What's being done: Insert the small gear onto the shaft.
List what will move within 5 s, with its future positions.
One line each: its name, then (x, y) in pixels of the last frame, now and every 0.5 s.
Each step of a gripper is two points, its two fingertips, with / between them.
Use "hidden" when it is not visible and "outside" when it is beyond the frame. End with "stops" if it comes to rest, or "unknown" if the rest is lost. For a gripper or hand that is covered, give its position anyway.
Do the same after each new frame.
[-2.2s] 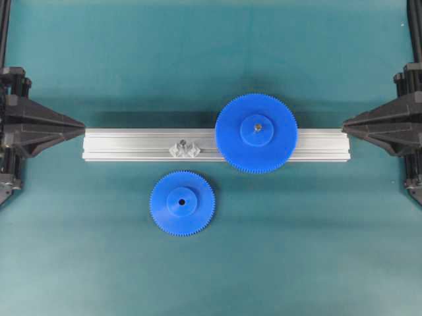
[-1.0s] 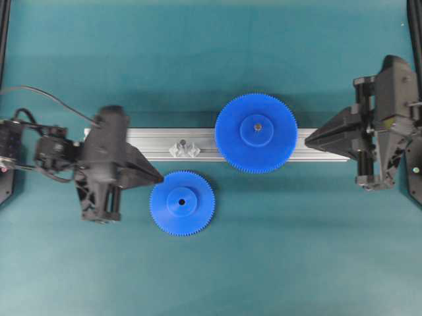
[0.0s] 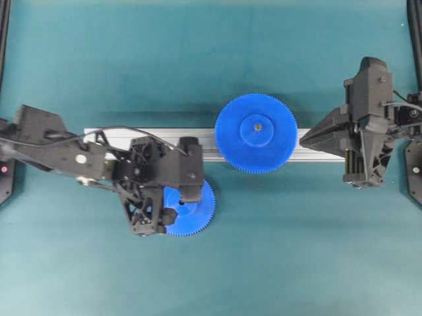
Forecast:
small blue gear: (183, 203) (183, 203) (183, 203) (183, 203) (183, 203) (183, 203) (183, 202) (185, 192) (185, 165) (178, 137) (183, 138)
robot's left gripper: (185, 176)/(184, 220) (191, 180)/(191, 222) (190, 181)/(190, 223) (191, 182)/(191, 223) (193, 182)/(194, 223) (192, 186)/(193, 222) (190, 188)/(190, 220) (196, 177)/(197, 212) (194, 141)/(200, 177) (187, 109)/(190, 146) (193, 113)/(196, 149)
robot's right gripper: (306, 141)/(306, 134) (305, 141)/(306, 134) (304, 140)/(305, 133) (305, 141)/(305, 134) (306, 140)/(306, 134) (305, 140)/(305, 133) (306, 140)/(306, 133) (309, 140)/(309, 133) (322, 137)/(322, 130) (328, 135)/(328, 128) (330, 135)/(330, 128)

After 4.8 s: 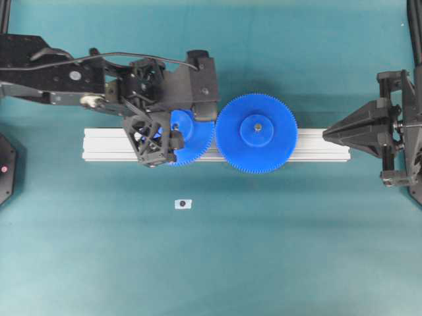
small blue gear: (181, 132) (186, 144) (187, 147) (185, 147) (184, 145) (184, 144) (184, 146) stops
robot's left gripper: (190, 111)/(193, 147) (197, 123)/(200, 157) (196, 135)/(198, 169) (178, 130)/(180, 164) (175, 128)/(177, 161) (176, 126)/(179, 159) (179, 130)/(181, 164) (179, 127)/(182, 167) (174, 126)/(179, 166) (164, 117)/(170, 159) (150, 117)/(155, 161)
robot's right gripper: (329, 134)/(329, 127) (330, 136)/(330, 129) (330, 134)/(330, 127) (330, 132)/(330, 125) (329, 132)/(330, 125) (329, 132)/(330, 125) (330, 133)/(330, 126) (330, 133)/(330, 126) (331, 132)/(331, 125) (335, 132)/(335, 125) (359, 131)/(359, 124)

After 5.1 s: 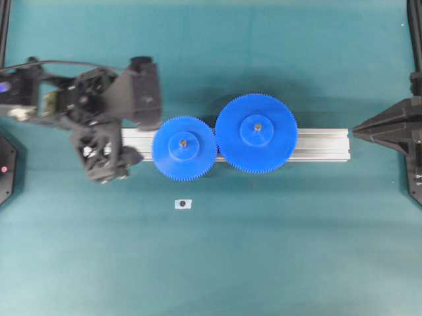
robot's left gripper: (148, 119)/(152, 163) (128, 129)/(127, 176) (109, 129)/(106, 176) (96, 130)/(92, 176) (95, 130)/(92, 176) (95, 131)/(92, 177) (93, 131)/(90, 176) stops

